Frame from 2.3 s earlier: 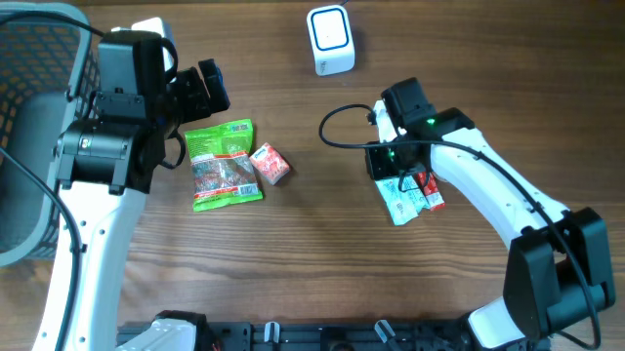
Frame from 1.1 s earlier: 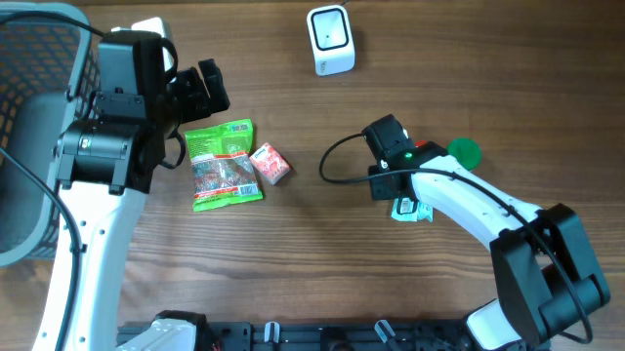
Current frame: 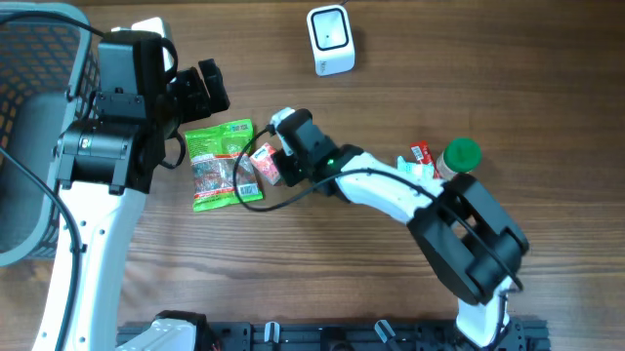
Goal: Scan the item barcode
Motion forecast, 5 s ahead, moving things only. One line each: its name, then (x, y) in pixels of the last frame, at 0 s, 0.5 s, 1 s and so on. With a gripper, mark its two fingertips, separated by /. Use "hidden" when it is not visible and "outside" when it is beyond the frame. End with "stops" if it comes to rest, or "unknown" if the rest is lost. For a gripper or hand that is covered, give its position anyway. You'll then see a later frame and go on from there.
red tissue pack: (268, 163) (270, 163) (309, 161) (336, 163) (340, 167) (341, 166) (341, 166) hidden hidden (324, 169) (339, 164)
robot's right gripper: (275, 160)/(293, 149) (279, 167)/(289, 163) (326, 157)/(327, 156) (343, 173)/(358, 167) (338, 163)/(355, 156) (348, 154)/(362, 148) (324, 170)/(334, 164) (331, 170)/(343, 162) (341, 168)/(342, 168) (323, 179)/(324, 178) (347, 161)/(357, 163)

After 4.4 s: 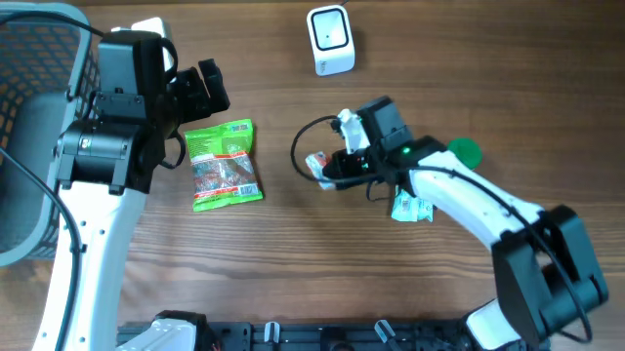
red tissue pack: (321, 170) (336, 165) (340, 165) (339, 167) (339, 167) (339, 167) (339, 167) (350, 159) (361, 152) (379, 145) (398, 145)
robot's right gripper: (324, 173)/(325, 173) (343, 163)/(351, 164) (360, 157)/(372, 158) (345, 167)/(358, 166) (345, 167)/(355, 167) (338, 165)/(358, 167) (345, 167)/(351, 167) (342, 169)/(346, 170) (345, 165)/(345, 165) (385, 148)/(384, 148) (423, 150)/(423, 150)

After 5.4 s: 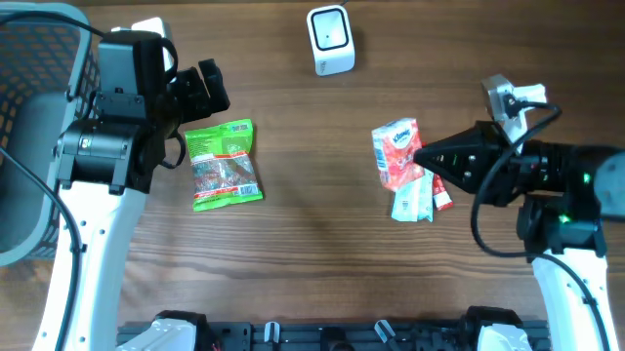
red tissue pack: (398, 153) (369, 141) (351, 112) (374, 34) hidden hidden (399, 60) (402, 164) (385, 170) (362, 170) (362, 170)
robot's right gripper: (420, 155)/(420, 154) (403, 131)/(402, 131) (369, 117)/(369, 117) (370, 30)/(371, 30) (340, 22)/(340, 22) (339, 33)/(339, 33) (409, 72)/(410, 72) (413, 163)/(414, 163) (368, 126)/(392, 124) (269, 144)/(289, 137) (237, 174)/(238, 173)

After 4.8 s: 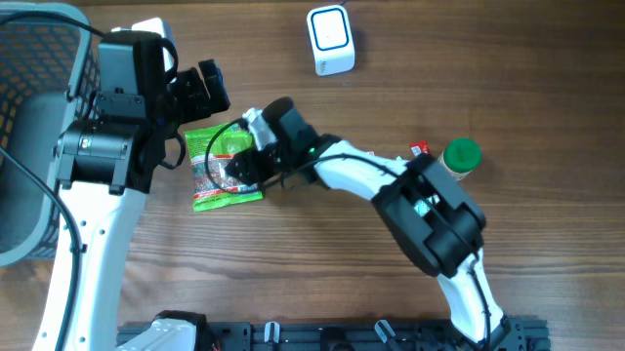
red tissue pack: (362, 170) (362, 170) (362, 170) (362, 170) hidden hidden (362, 170) hidden hidden (403, 171) (403, 171)
green candy bag: (224, 165) (206, 176) (206, 177) (210, 180) (262, 179) (297, 177) stops
light teal packet: (413, 189) (413, 189) (413, 189) (413, 189) (413, 189) (413, 189) (414, 190) (417, 193) (423, 198) (429, 202) (429, 202)
jar with green lid: (459, 159) (459, 159) (459, 159) (459, 159) (459, 159) (459, 159) (459, 159) (461, 158) (467, 157) (472, 156) (472, 156)
robot's right gripper: (227, 171)/(245, 161) (274, 153)/(284, 152) (214, 178)/(241, 160) (224, 177)/(224, 177) (321, 167)/(321, 167) (304, 193)/(317, 194) (342, 175)/(342, 175) (382, 176)/(386, 176) (340, 173)/(363, 170) (324, 180)/(351, 170) (319, 173)/(348, 162)

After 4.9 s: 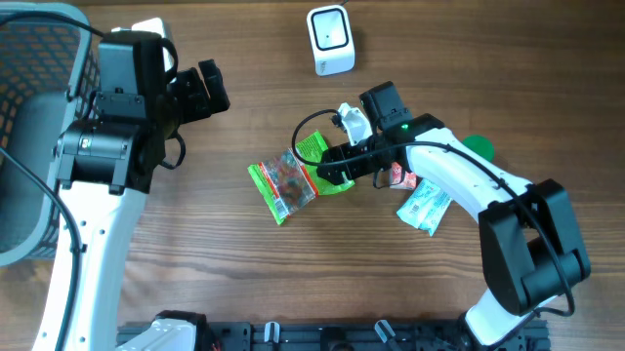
green candy bag: (299, 177) (299, 177) (302, 177) (314, 184) (321, 187) (318, 187) (313, 190) (306, 193) (313, 190) (329, 184) (345, 177)
robot's left gripper: (159, 88)/(216, 75) (181, 89)/(196, 85) (255, 167)/(255, 167) (284, 176)/(284, 176) (284, 175)/(286, 175) (285, 176)/(285, 176) (284, 176)/(284, 176) (270, 181)/(270, 181) (273, 191)/(273, 191) (273, 189)/(273, 189) (217, 134)/(217, 134)
robot's right gripper: (319, 173)/(349, 162) (318, 169)/(347, 159) (315, 152)/(344, 140) (317, 159)/(343, 150) (321, 172)/(348, 168) (307, 186)/(323, 185) (297, 184)/(311, 184) (303, 187)/(303, 187) (300, 187)/(307, 188) (292, 185)/(293, 185) (329, 175)/(330, 175)

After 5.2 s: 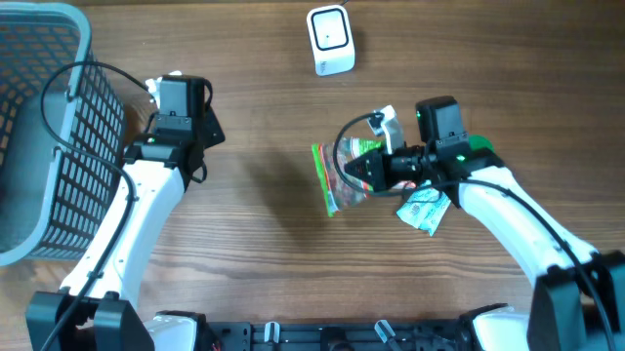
red tissue pack: (403, 171) hidden (403, 171) (403, 171) (403, 171) hidden (404, 171) (411, 168) (425, 155) (408, 149) (412, 140)
green candy bag: (352, 175) (383, 163) (372, 108) (358, 55) (344, 2) (334, 12) hidden (410, 163) (453, 160) (440, 175) (456, 195)
robot's left gripper: (195, 124)/(195, 124) (154, 133)/(201, 115) stops
robot's right gripper: (346, 168)/(346, 168) (382, 158)/(383, 158) (400, 85)/(401, 85) outside outside (320, 6)/(320, 5) (382, 66)/(383, 66) (371, 154)/(411, 138) (394, 139)/(443, 126) (388, 146)/(436, 134) (396, 136)/(449, 130)

